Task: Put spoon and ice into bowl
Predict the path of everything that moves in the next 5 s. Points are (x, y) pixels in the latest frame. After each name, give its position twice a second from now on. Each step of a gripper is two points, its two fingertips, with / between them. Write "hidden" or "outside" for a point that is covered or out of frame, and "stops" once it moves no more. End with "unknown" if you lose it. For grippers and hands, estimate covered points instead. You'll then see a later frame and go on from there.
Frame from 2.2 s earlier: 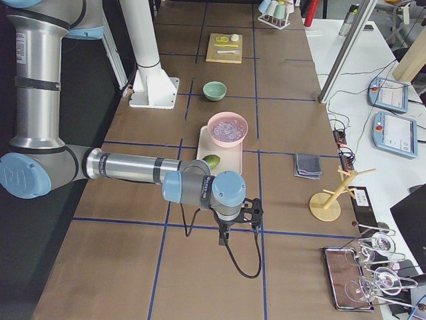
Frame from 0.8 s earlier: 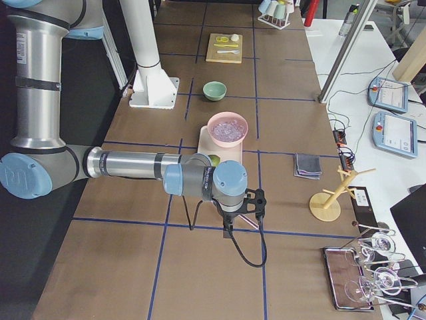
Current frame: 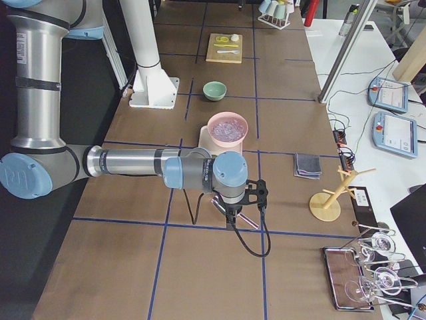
white plastic spoon: (228, 51) (228, 51) (228, 51) (228, 51) (228, 51) (228, 51) (227, 50) (226, 49) (224, 48) (220, 47) hidden
robot's left gripper: (241, 7)/(238, 13) (237, 22)/(236, 29) (232, 37)/(232, 44) (231, 45)/(230, 52) (230, 47)/(229, 54) (229, 49)/(228, 55) (228, 52)/(228, 54) (226, 51)/(226, 52) (223, 43)/(223, 44) (223, 44)/(223, 46) (211, 62)/(212, 64)
robot's right gripper: (232, 199)/(232, 224) (231, 199)/(231, 224) (231, 199)/(231, 224) (231, 199)/(231, 224) (232, 198)/(232, 223) (232, 197)/(232, 222) (232, 197)/(232, 222) (233, 196)/(233, 220) (241, 184)/(241, 208) (244, 153)/(243, 174) (245, 138)/(244, 159)

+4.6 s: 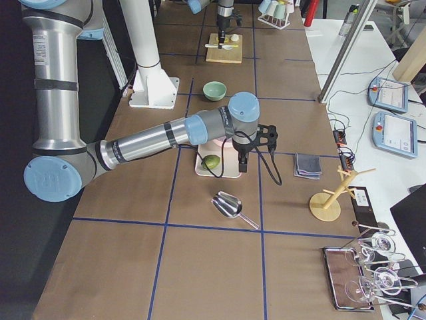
white plastic spoon: (219, 47) hidden hidden hidden hidden hidden hidden (208, 89) stops
robot's left gripper: (219, 48)/(219, 49) (211, 68)/(212, 69) (212, 82)/(212, 84) (210, 84)/(210, 86) (209, 79)/(210, 86) (216, 64)/(216, 73) (220, 38)/(219, 45) (224, 18)/(221, 26) (227, 10)/(224, 19) (228, 6)/(225, 15) (228, 6)/(225, 15)
robot's right gripper: (244, 148)/(243, 169) (244, 136)/(244, 155) (245, 121)/(244, 139) (245, 111)/(243, 129) (244, 107)/(242, 124) (239, 109)/(238, 124) (233, 113)/(234, 127) (229, 120)/(232, 134) (226, 125)/(229, 137) (225, 127)/(227, 136) (226, 130)/(227, 134)

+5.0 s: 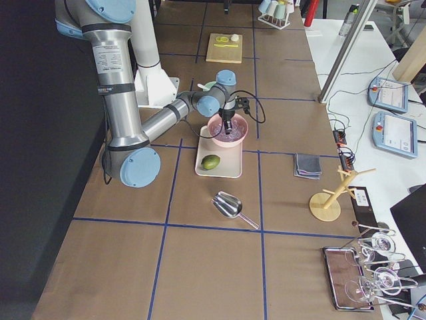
clear ice cube: (228, 131) (226, 118) (223, 104) (221, 90) (219, 91) (217, 93) (216, 95) (216, 95) hidden hidden (216, 95)
robot's left gripper: (228, 6)/(225, 15) (227, 4)/(224, 12) outside/(227, 4) outside/(236, 0) outside stops
robot's right gripper: (226, 130)/(227, 134) (228, 120)/(229, 123) (226, 100)/(226, 103) (221, 88)/(221, 91) (216, 85)/(217, 87) (215, 79)/(216, 85) (220, 74)/(221, 85) (231, 83)/(233, 95) (246, 106)/(250, 119) (253, 145)/(259, 162) (251, 196)/(257, 219)

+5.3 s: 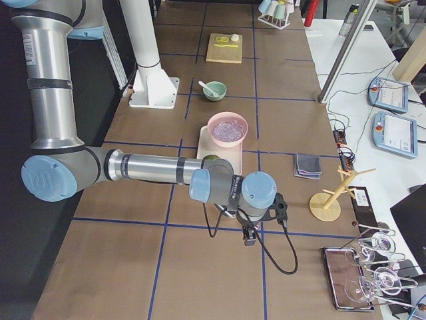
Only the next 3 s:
robot's right gripper: (242, 211)/(246, 237) (234, 217)/(237, 243) (235, 217)/(236, 243) stops

